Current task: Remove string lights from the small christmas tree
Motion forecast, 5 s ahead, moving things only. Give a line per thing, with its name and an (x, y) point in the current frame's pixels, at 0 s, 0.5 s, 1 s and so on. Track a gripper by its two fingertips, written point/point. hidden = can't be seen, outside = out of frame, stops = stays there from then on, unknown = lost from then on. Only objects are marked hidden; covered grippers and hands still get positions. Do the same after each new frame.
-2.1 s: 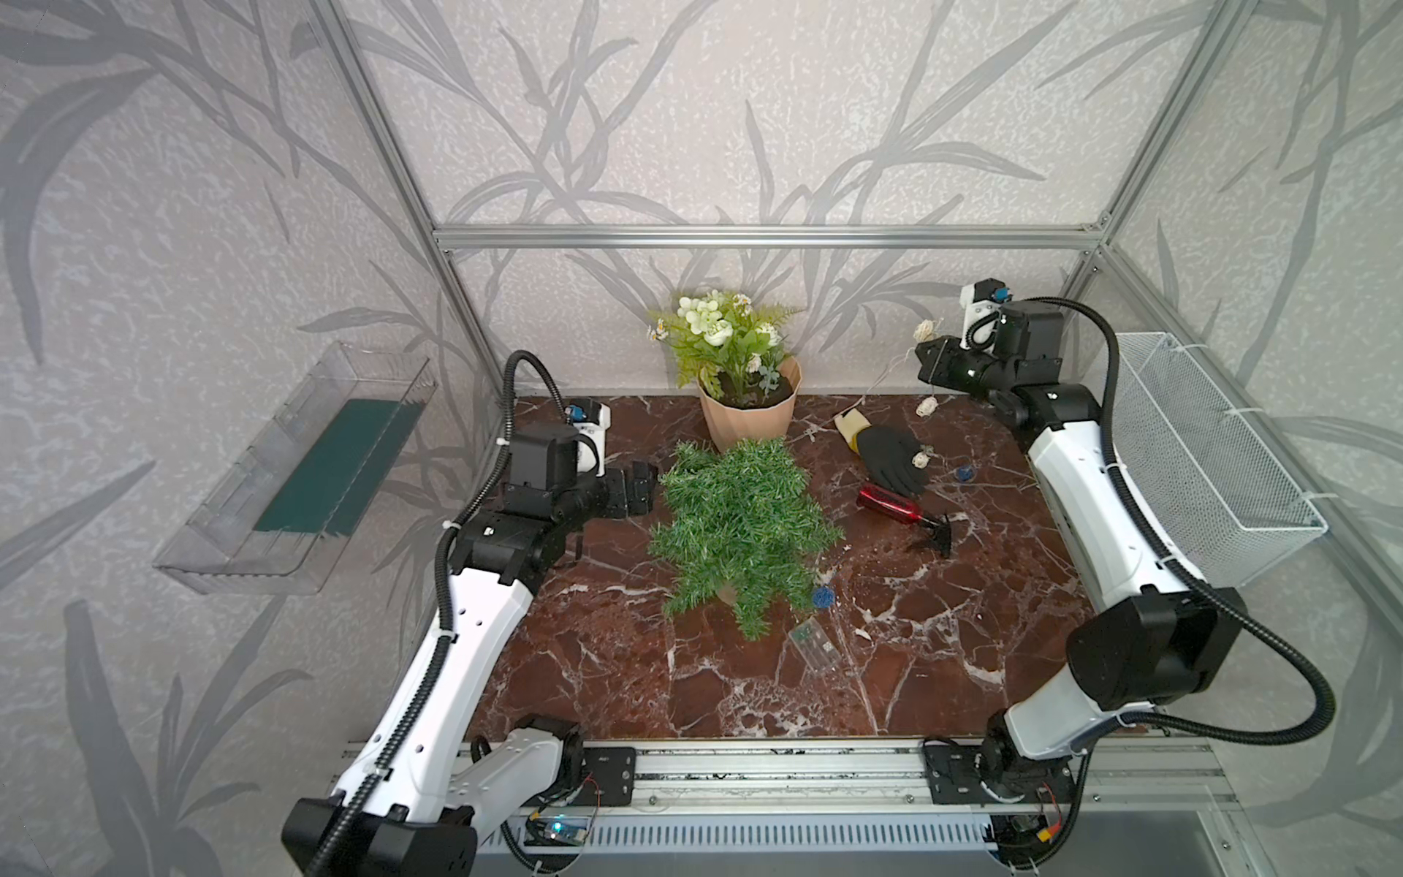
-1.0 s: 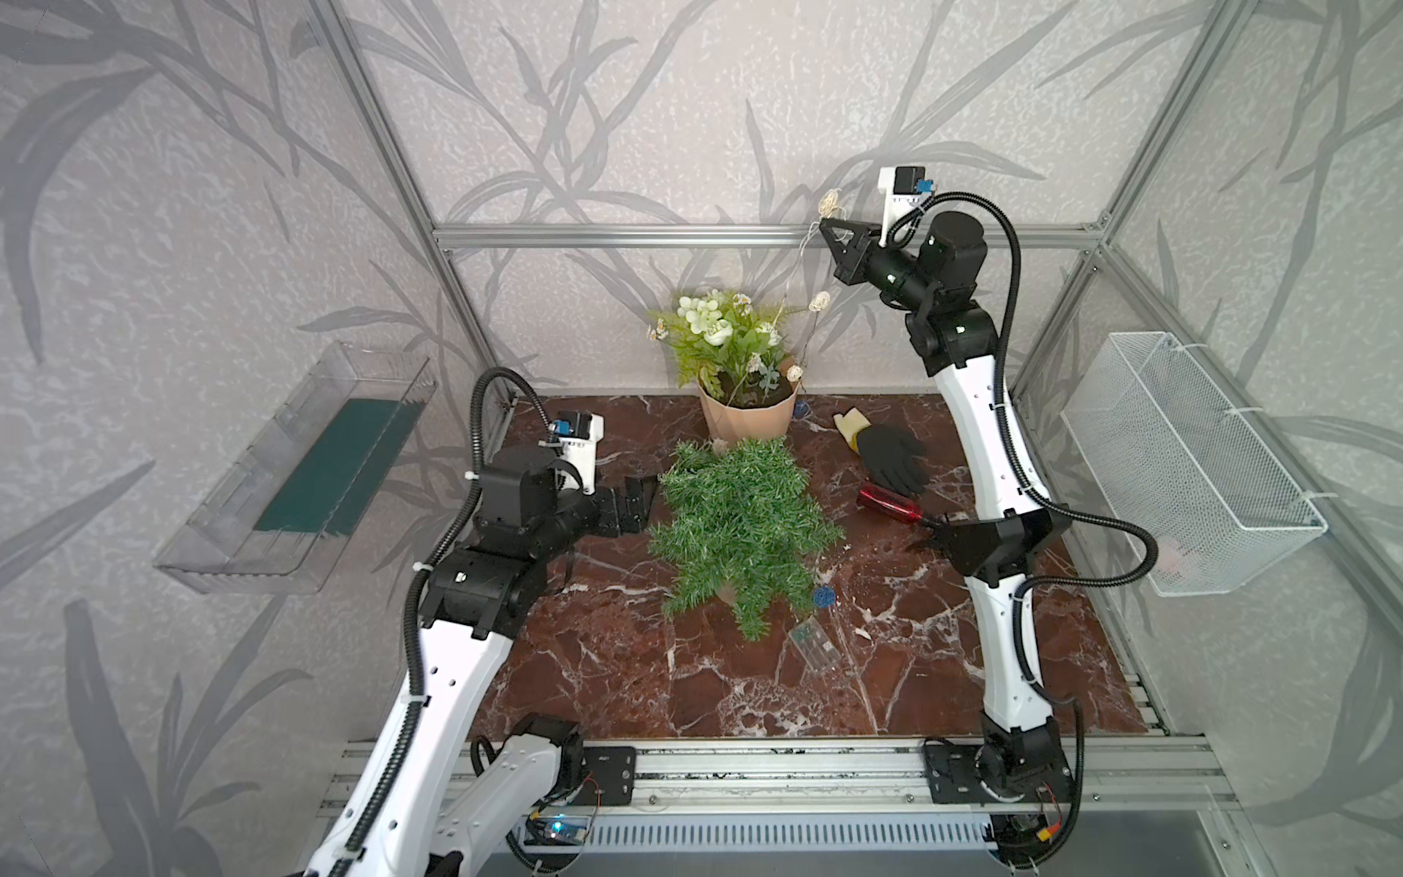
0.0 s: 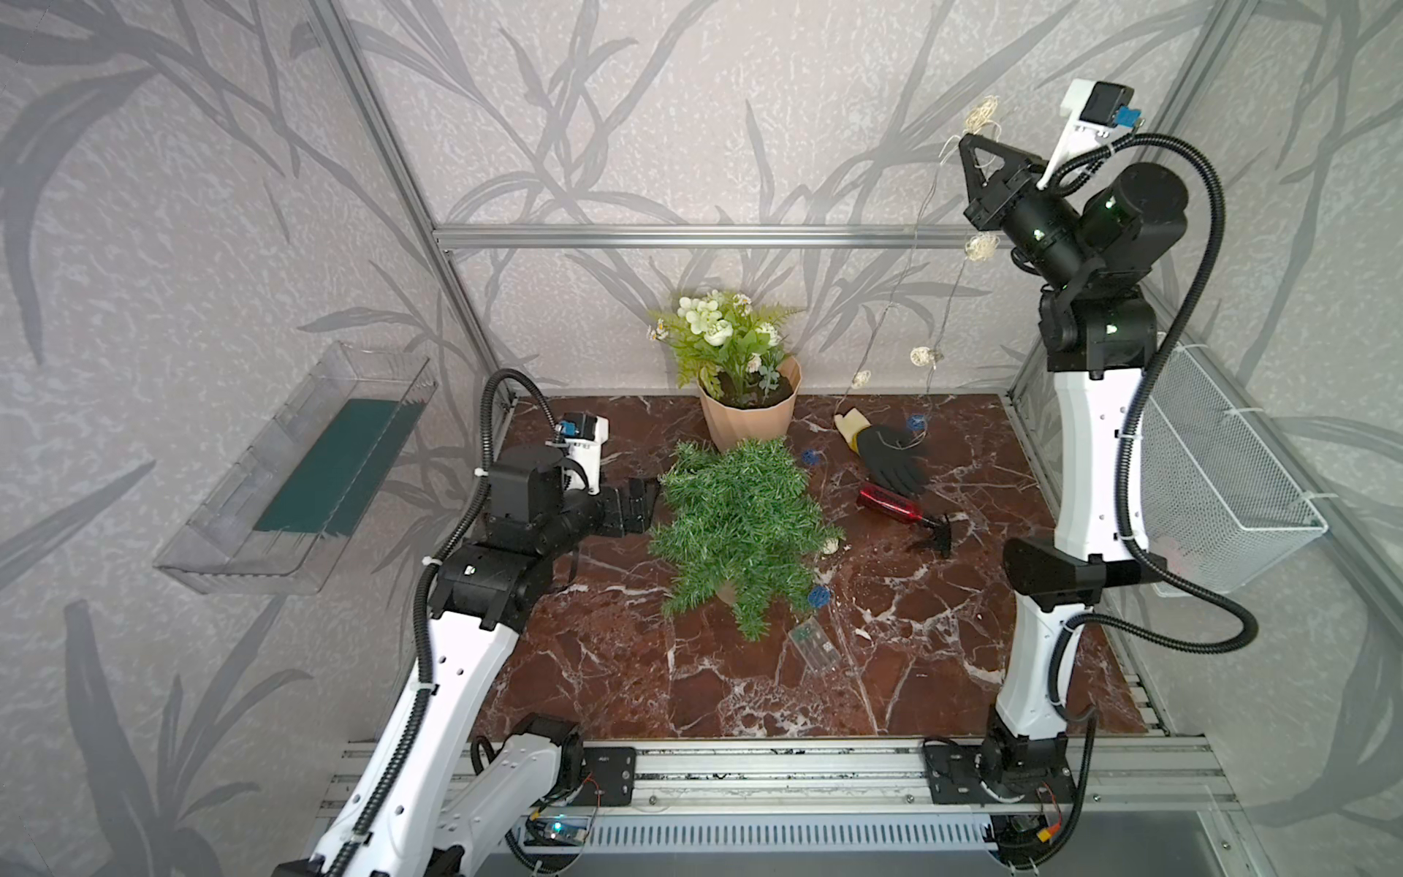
string lights with white and blue balls: (881, 417) (906, 469) (932, 517) (897, 546) (878, 566) (876, 576) (874, 586) stops
left gripper: (660, 482)/(651, 526) (668, 485)/(659, 526) (673, 487)/(664, 526) (655, 497)/(651, 539) (643, 509)/(642, 555) (633, 514)/(636, 560) stops
right gripper: (969, 134)/(960, 143) (1013, 252)/(1005, 262) (1047, 347)/(1040, 358) (969, 437)/(965, 450) (921, 489)/(922, 511) (917, 506)/(920, 535) (892, 528)/(899, 563) (836, 542)/(845, 574) (826, 546)/(837, 573) (836, 532)/(847, 563) (855, 526)/(864, 554)

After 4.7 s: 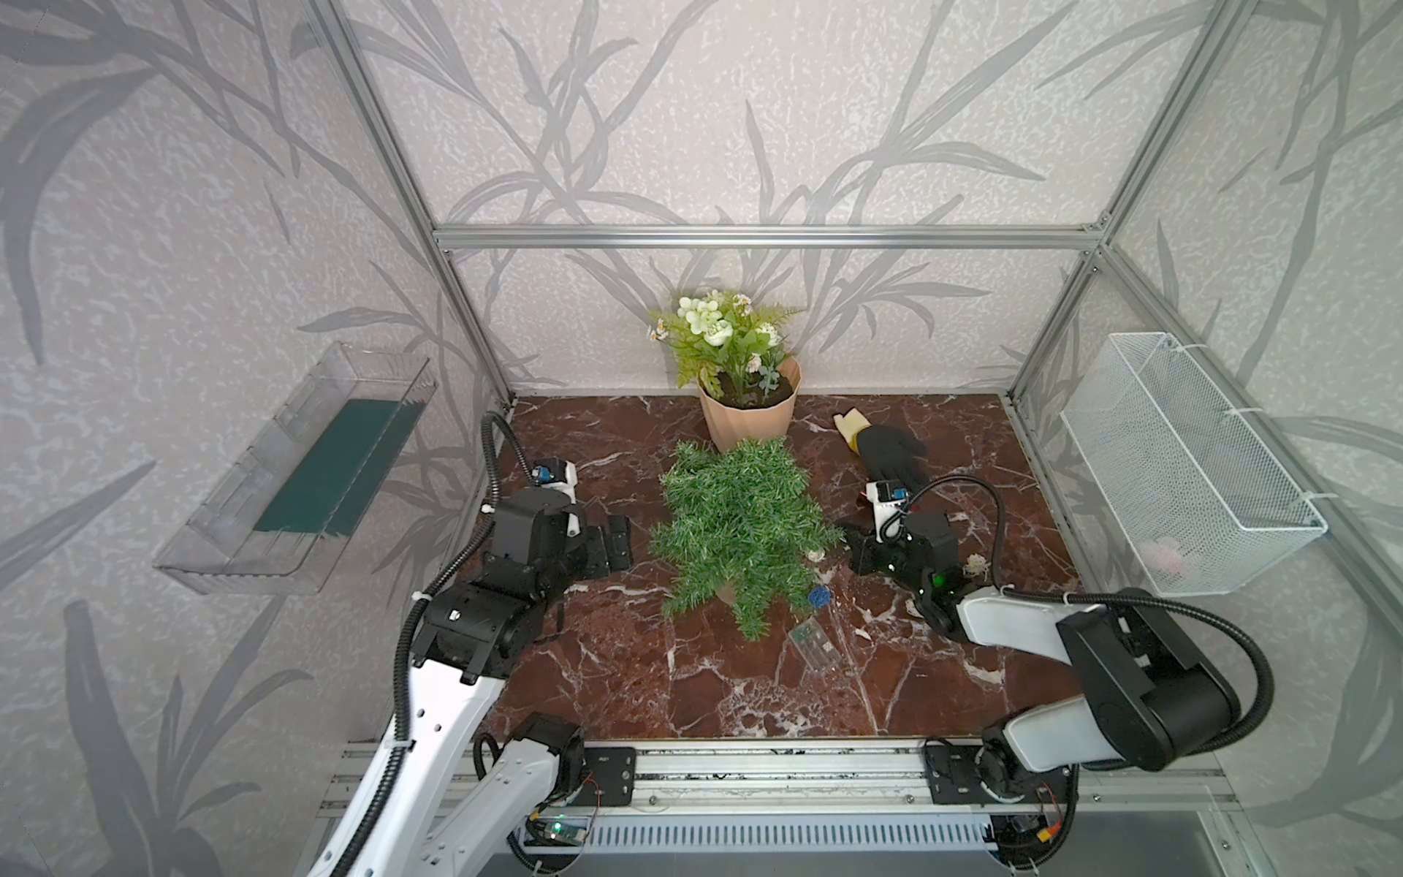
string lights with white and blue balls: (875, 590) (875, 590) (873, 590) (866, 588) (862, 584) (862, 577) (863, 565) (868, 560) (877, 570) (896, 584) (902, 587)
right gripper: (840, 526)/(850, 559) (866, 526)/(873, 550) (840, 522)/(846, 568) (828, 521)/(837, 562) (828, 509)/(835, 533) (834, 486)/(838, 498) (844, 458)/(848, 468) (861, 446)/(866, 456) (892, 474)/(897, 485) (950, 518)/(955, 529) (954, 521)/(958, 530)

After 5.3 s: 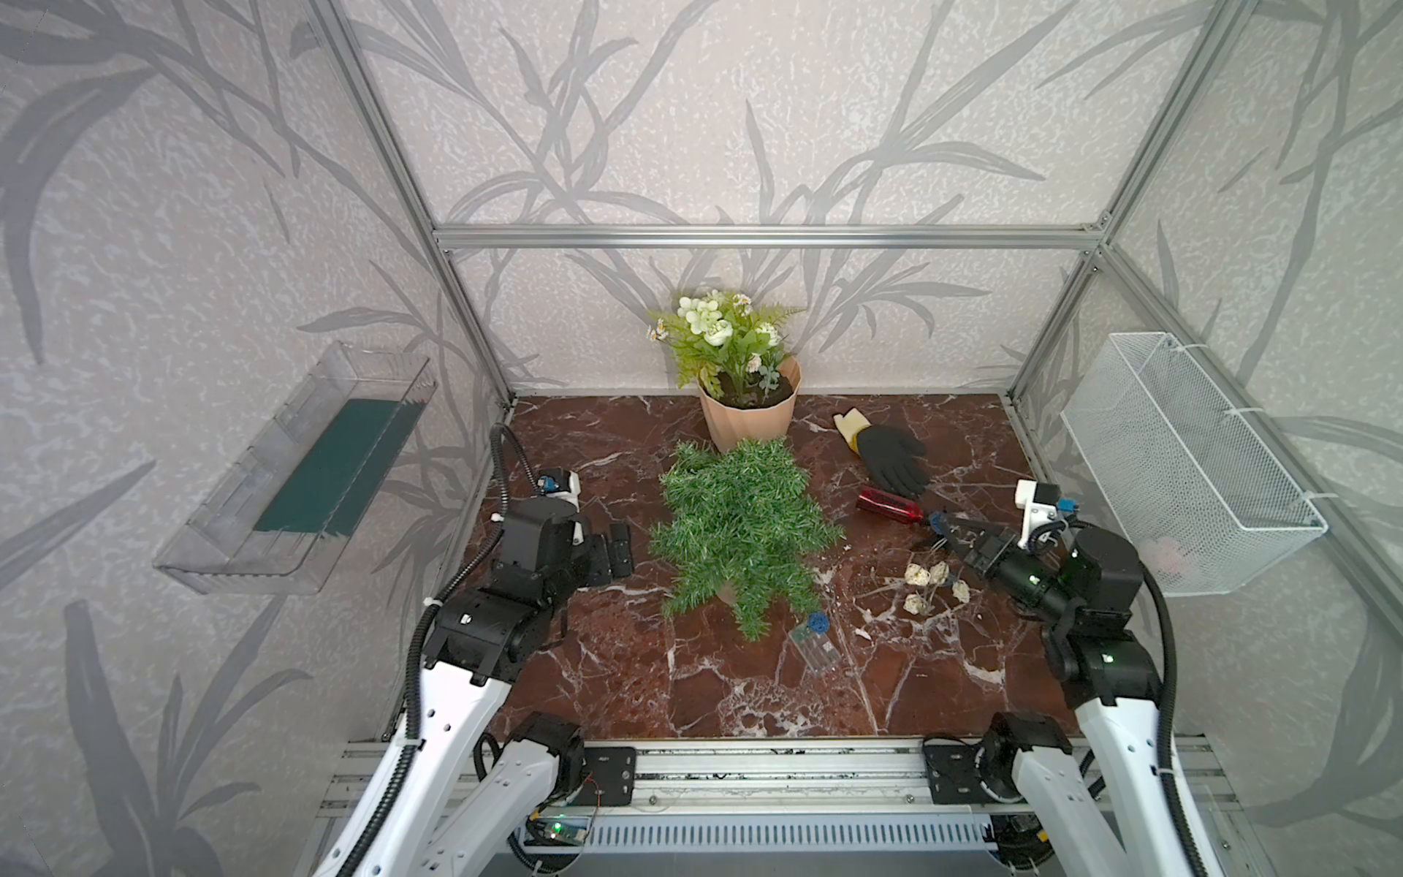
right gripper: (938, 520)/(940, 528) (900, 565)/(902, 577) (859, 591)/(867, 610) (828, 609)/(841, 631) (821, 607)/(836, 630) (827, 590)/(841, 616) (826, 600)/(839, 625) (823, 620)/(836, 644) (824, 612)/(834, 639) (853, 578)/(857, 602) (888, 576)/(892, 606)

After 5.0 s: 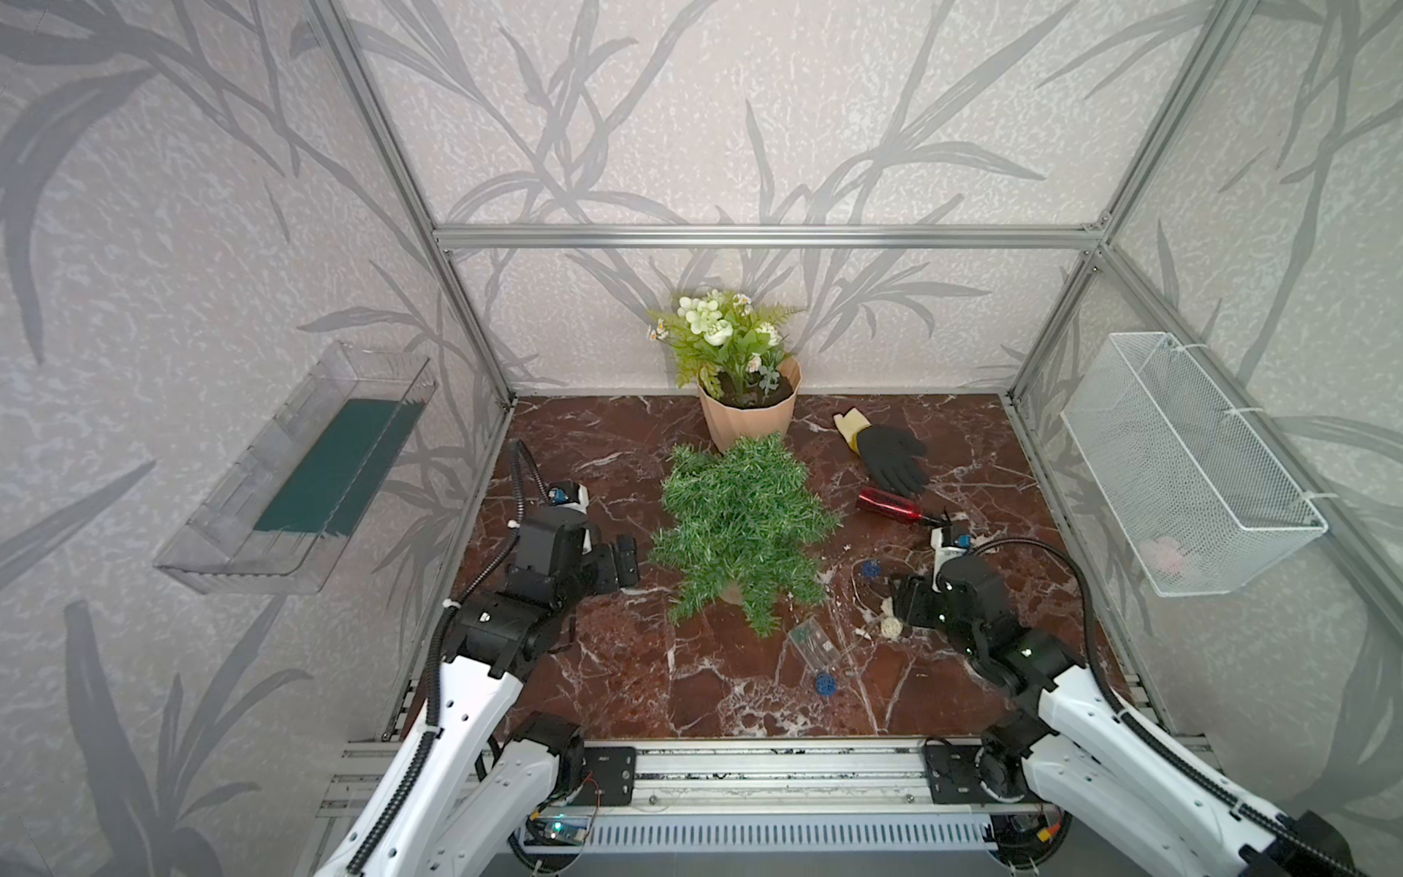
string lights with white and blue balls: (886, 616) (883, 620) (855, 636) (857, 638) (864, 636) (886, 624) (925, 612) stops
left gripper: (636, 537)/(640, 581) (631, 542)/(634, 585) (629, 546)/(631, 590) (631, 550)/(634, 592) (631, 550)/(634, 592) (631, 550)/(634, 592) (631, 548)/(634, 592) (632, 546)/(634, 589) (622, 541)/(627, 582) (594, 535)/(604, 569) (601, 532)/(609, 560)
right gripper: (890, 577)/(894, 607) (881, 563)/(883, 581) (835, 592)/(837, 618) (840, 627)/(846, 653) (798, 634)/(807, 662) (839, 619)/(850, 644) (897, 590)/(908, 612) (923, 574)/(935, 597) (916, 548)/(924, 576) (904, 505)/(911, 538) (905, 522)/(910, 555)

